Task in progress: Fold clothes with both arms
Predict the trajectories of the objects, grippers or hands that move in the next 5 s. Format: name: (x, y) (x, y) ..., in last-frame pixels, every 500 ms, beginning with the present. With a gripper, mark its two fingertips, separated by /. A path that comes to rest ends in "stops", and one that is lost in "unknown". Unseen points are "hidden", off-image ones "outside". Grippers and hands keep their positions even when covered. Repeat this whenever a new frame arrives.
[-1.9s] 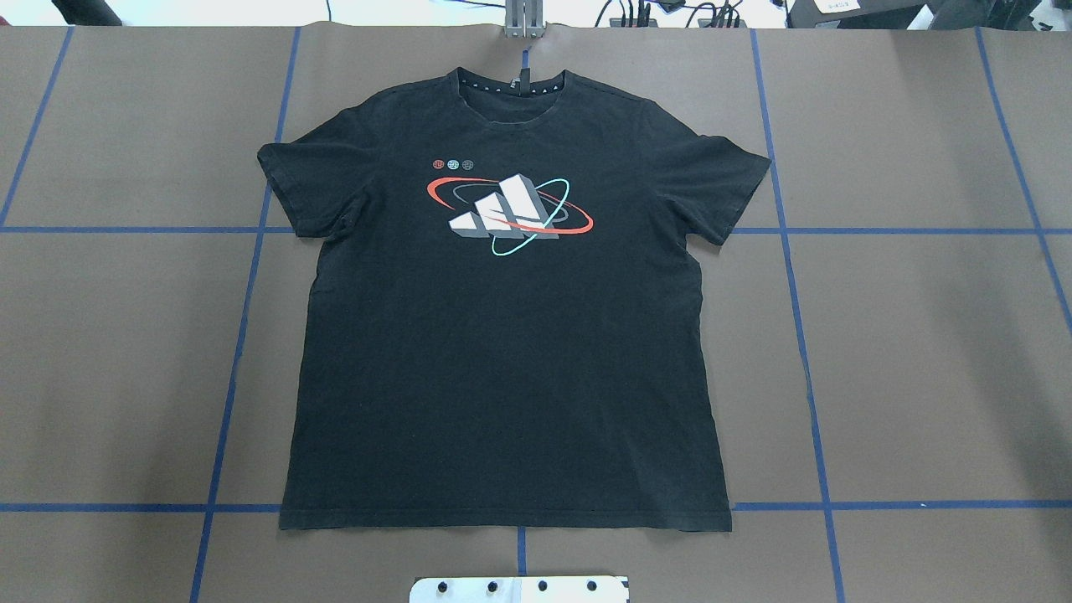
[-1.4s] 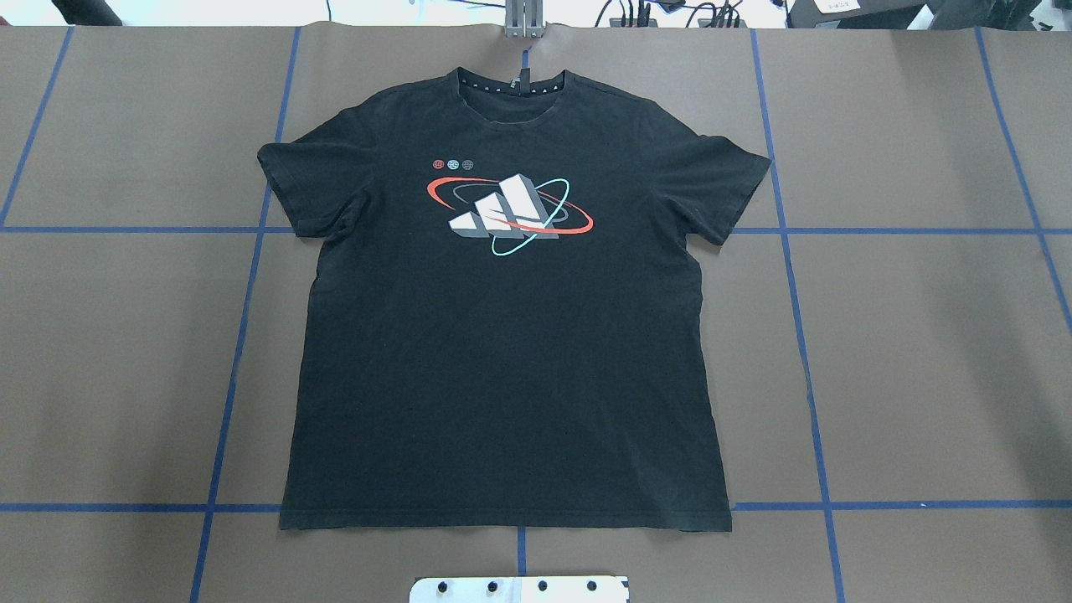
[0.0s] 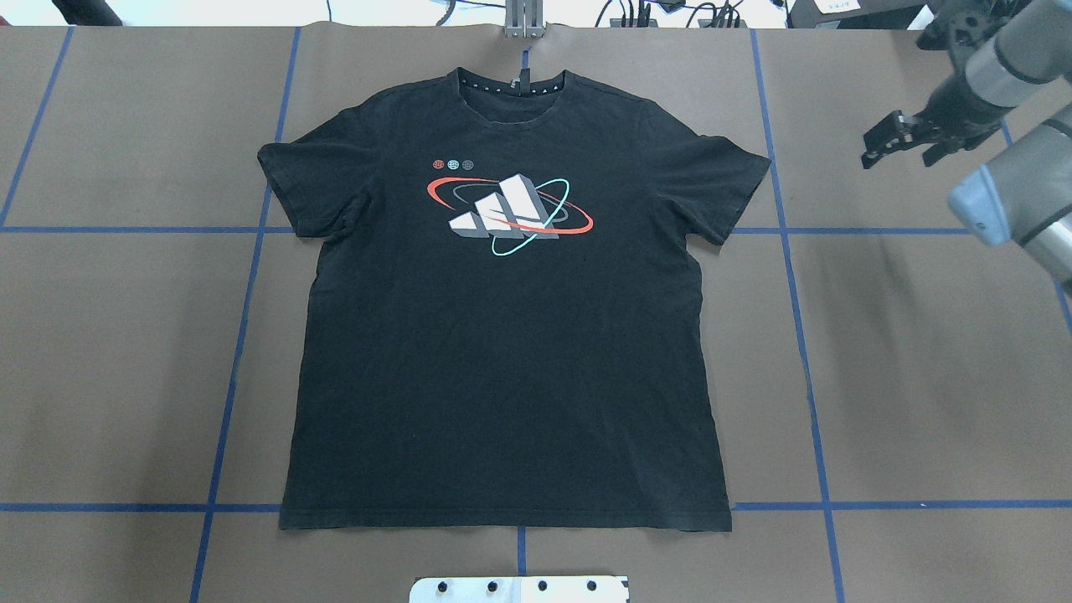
robot's right gripper: (871, 166)/(927, 163) (765, 150)/(815, 153) (733, 146)/(781, 148) (743, 152)/(783, 154) (747, 158)/(785, 160) (759, 160)/(770, 161) (756, 147)/(757, 147) (715, 157)/(716, 157) (637, 143)/(637, 143) (593, 149)/(593, 149) (586, 149)/(587, 149)

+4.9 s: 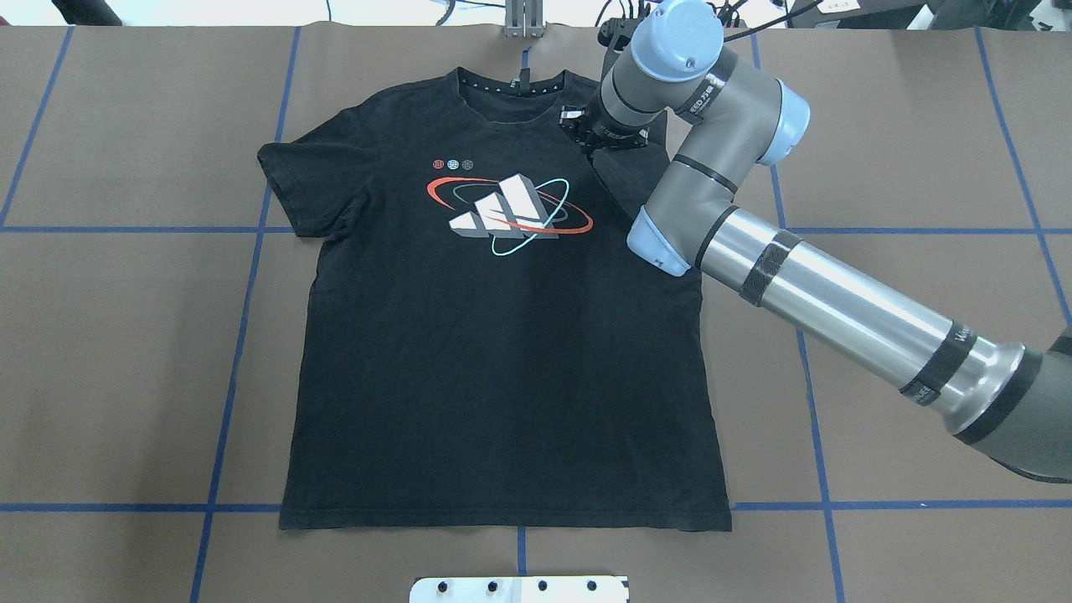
robot's left gripper: outside outside outside (41, 156)/(90, 162) (171, 153)/(215, 158) (215, 150)/(252, 156) (226, 149)/(259, 155) (241, 149)/(269, 153) (253, 150)/(274, 152) (255, 149)/(276, 152) (264, 151)/(271, 152)
robot's right gripper: (586, 149)/(586, 149) (577, 147)/(605, 155) (584, 170)/(639, 185) (636, 203)/(693, 219) (709, 233)/(766, 251) (752, 258)/(809, 274) (769, 257)/(827, 276) (764, 253)/(822, 273) (763, 261)/(821, 279) stops

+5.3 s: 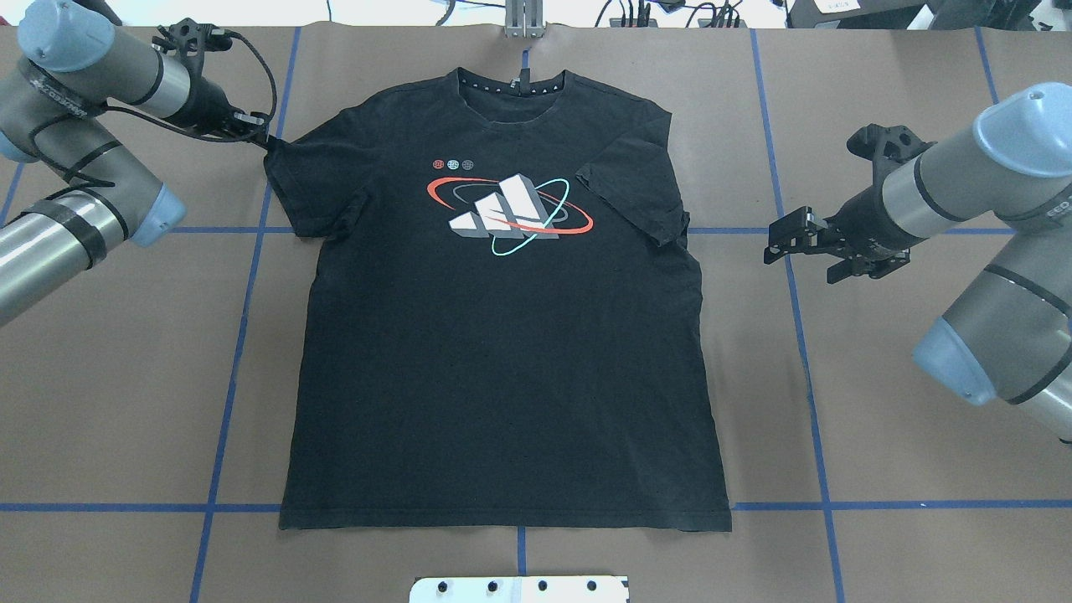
robot's left gripper: (275, 146)/(275, 146) (322, 132)/(322, 132) (400, 150)/(400, 150) (410, 142)/(410, 142) (416, 144)/(426, 140) (383, 173)/(432, 156) (355, 195)/(404, 180) (345, 213)/(393, 198) (347, 222)/(394, 201) (351, 231)/(398, 214) (348, 232)/(395, 214)
robot's right gripper: (767, 258)/(825, 276) (774, 250)/(831, 270) (774, 250)/(831, 269) (774, 251)/(831, 270) (771, 249)/(829, 269) (730, 250)/(786, 277) (669, 328)/(726, 365) (657, 447)/(707, 489) (698, 486)/(749, 529) stops

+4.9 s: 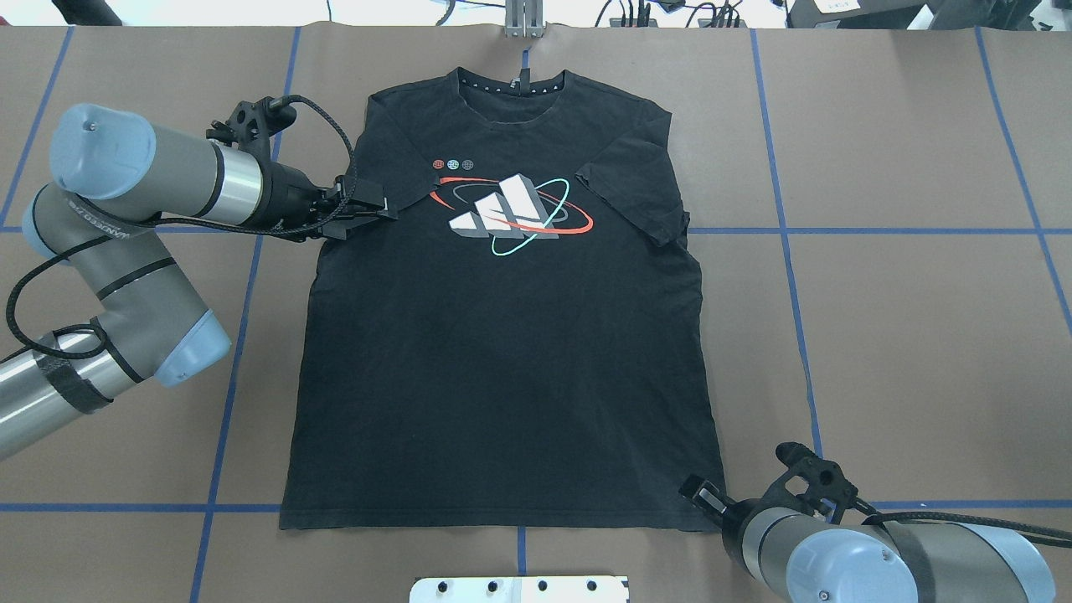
robot's left gripper: (348, 232)/(396, 214) (348, 232)/(395, 213) (346, 233)/(393, 213) (346, 233)/(393, 214) (348, 233)/(394, 212) (319, 259)/(366, 232) (306, 378)/(361, 346) (287, 468)/(341, 437) (267, 501)/(316, 474) (273, 522)/(314, 500) (273, 536)/(308, 517)
robot's right gripper: (695, 494)/(743, 533) (697, 495)/(743, 533) (699, 496)/(742, 531) (704, 500)/(736, 526) (717, 509)/(719, 511) (716, 511)/(718, 513) (723, 517)/(725, 519) stops

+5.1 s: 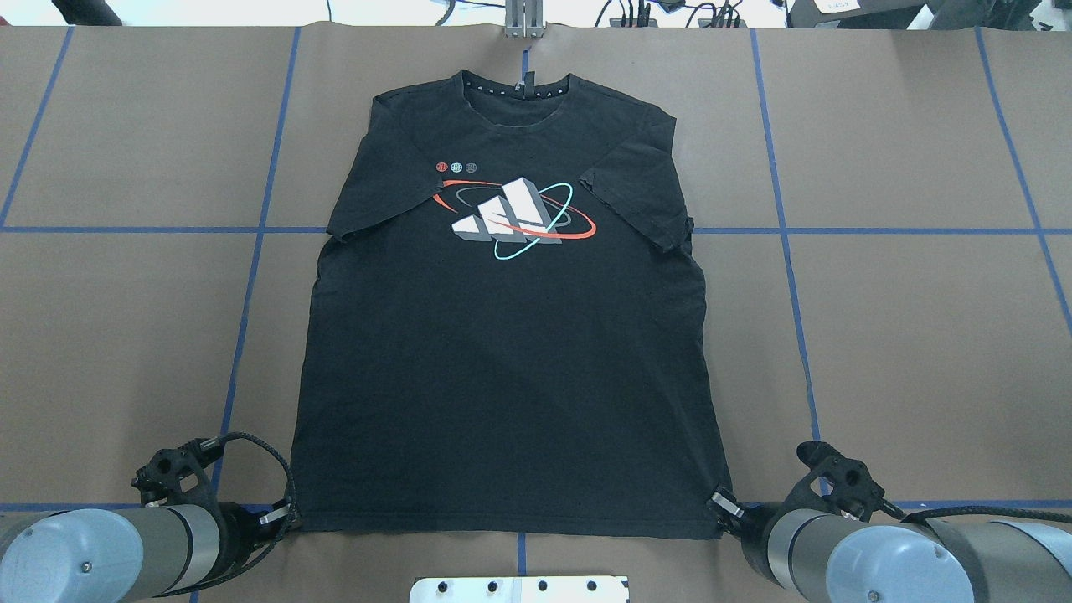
black printed T-shirt: (509, 315) (509, 317) (509, 331) (512, 335) (511, 298) (509, 249) (504, 233) (501, 223) (502, 215) stops
robot's left gripper: (276, 534)/(302, 520) (281, 528)/(281, 528) (283, 560)/(283, 560) (324, 537)/(324, 537) (332, 377)/(332, 377) (287, 261)/(287, 261) (263, 203)/(264, 203) (281, 166)/(281, 166) (292, 150)/(292, 150) (295, 140)/(296, 140) (294, 141)/(296, 140)
robot's right gripper: (726, 519)/(728, 521) (726, 518)/(729, 520) (741, 526)/(743, 529) (740, 500)/(742, 502) (701, 357)/(703, 359) (719, 251)/(721, 253) (726, 184)/(728, 186) (700, 140)/(702, 141) (690, 126)/(692, 128) stops

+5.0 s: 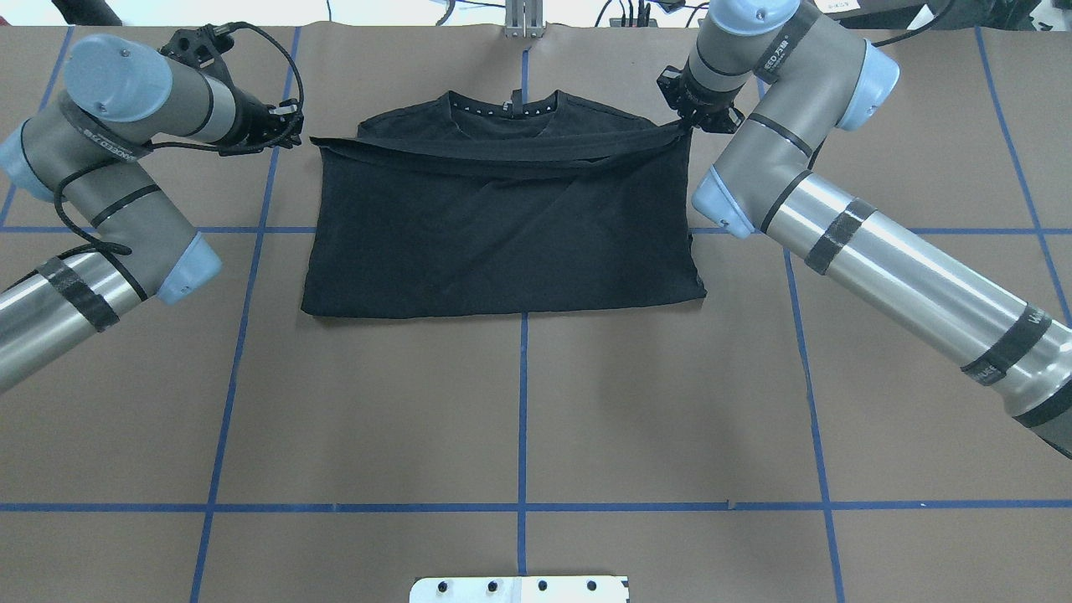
black printed T-shirt: (504, 211) (504, 211) (504, 211) (504, 211) (504, 211) (504, 211) (505, 212) (508, 214) (560, 257) (602, 338) (608, 365)
robot's left gripper: (293, 141)/(296, 140) (287, 141)/(303, 134) (285, 130)/(301, 122) (281, 127)/(298, 119) (282, 126)/(298, 118) (282, 126)/(298, 118) (281, 126)/(297, 118) (281, 127)/(297, 119) (283, 126)/(300, 118) (292, 117)/(310, 109) (309, 130)/(327, 118)
robot's right gripper: (685, 125)/(687, 127) (663, 106)/(693, 128) (657, 129)/(702, 170) (666, 206)/(707, 252) (670, 241)/(706, 287) (670, 256)/(706, 300) (674, 269)/(691, 291) (688, 285)/(690, 286) (744, 336)/(745, 337) (727, 504)/(730, 508) (692, 566)/(734, 601)

